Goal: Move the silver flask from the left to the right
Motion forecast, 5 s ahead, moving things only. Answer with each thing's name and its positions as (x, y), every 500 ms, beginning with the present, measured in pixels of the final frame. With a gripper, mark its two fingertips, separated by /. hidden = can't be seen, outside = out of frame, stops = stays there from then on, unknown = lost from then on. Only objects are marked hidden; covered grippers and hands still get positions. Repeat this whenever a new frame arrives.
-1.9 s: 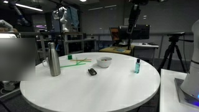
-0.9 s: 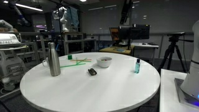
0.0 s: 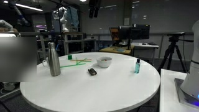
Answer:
gripper: (95, 17)/(91, 19) (93, 18)/(89, 20) (87, 20)/(83, 22) (76, 28)/(71, 31) (66, 34)/(59, 37) (60, 39)/(53, 43) (60, 43)/(56, 48) (58, 41)/(53, 46) (57, 42)/(51, 47) (56, 45)/(49, 49) (55, 44)/(49, 48)

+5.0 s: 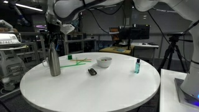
silver flask: (54, 60) (54, 60) (54, 60) (54, 60) (54, 60) (54, 60) (54, 60) (54, 59) (54, 59) (53, 55) (62, 52)
gripper: (55, 44)/(49, 48) (55, 42)/(48, 47) (55, 42)/(48, 47) (55, 45)/(49, 50) (55, 44)/(49, 49) (55, 44)/(49, 49) (53, 46)/(50, 49) (53, 46)/(50, 49) (52, 46)/(50, 49) (51, 41)/(48, 44) (60, 39)/(56, 42)

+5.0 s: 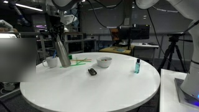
silver flask: (62, 52) (66, 47) (68, 44) (73, 43) (83, 42) (92, 41) (96, 41) (96, 43) (97, 45) (95, 43) (95, 39)
gripper: (60, 39)/(56, 42) (65, 36)/(61, 37) (69, 32)/(65, 33) (75, 31)/(70, 32) (84, 31)/(80, 32) (94, 30)/(90, 31) (98, 30)/(93, 31) (98, 31)/(93, 31) (98, 34)/(94, 35) (97, 34)/(93, 34) (97, 28)/(93, 28)

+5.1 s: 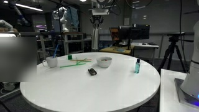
silver flask: (95, 38) (99, 37) (102, 38) (106, 39) (109, 41) (110, 42) (110, 43) (110, 44) (111, 46) (112, 47) (111, 48)
gripper: (98, 28)/(94, 28) (102, 27)/(98, 28) (105, 28)/(101, 29) (109, 30)/(105, 30) (112, 32)/(108, 33) (112, 33)/(108, 34) (112, 34)/(108, 35) (112, 36)/(108, 36) (113, 37)/(109, 38) (114, 39)/(110, 39) (114, 39)/(110, 40)

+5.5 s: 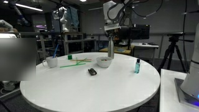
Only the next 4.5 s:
gripper: (113, 40)/(109, 40) (114, 41)/(110, 41) (113, 41)/(109, 42) (113, 42)/(109, 42) (114, 42)/(110, 43) (114, 43)/(110, 44) (114, 43)/(110, 44) (115, 43)/(109, 43) (114, 41)/(107, 42) (114, 31)/(106, 32)

